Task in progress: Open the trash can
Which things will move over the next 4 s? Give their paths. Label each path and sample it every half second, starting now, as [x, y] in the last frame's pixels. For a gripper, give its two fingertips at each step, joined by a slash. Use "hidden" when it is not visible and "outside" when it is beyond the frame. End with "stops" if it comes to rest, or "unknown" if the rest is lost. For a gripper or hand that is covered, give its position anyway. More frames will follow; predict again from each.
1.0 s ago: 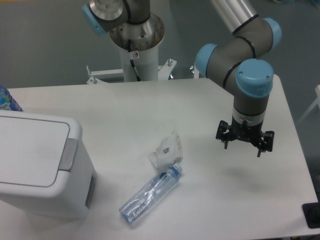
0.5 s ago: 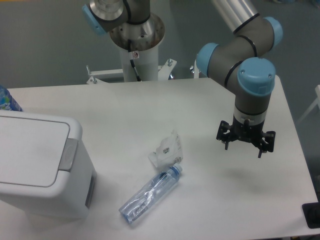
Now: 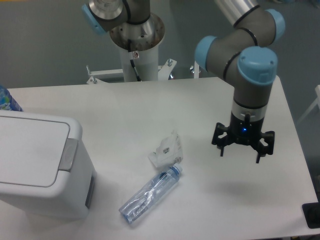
gripper: [258, 159]/[225, 153] [212, 161]/[176, 157] [149, 161]/[109, 152] [120, 164]/[80, 154] [110, 168]/[72, 158] [107, 167]/[69, 156] [108, 168]/[69, 157] [170, 174]/[132, 170] [227, 177]/[195, 171]

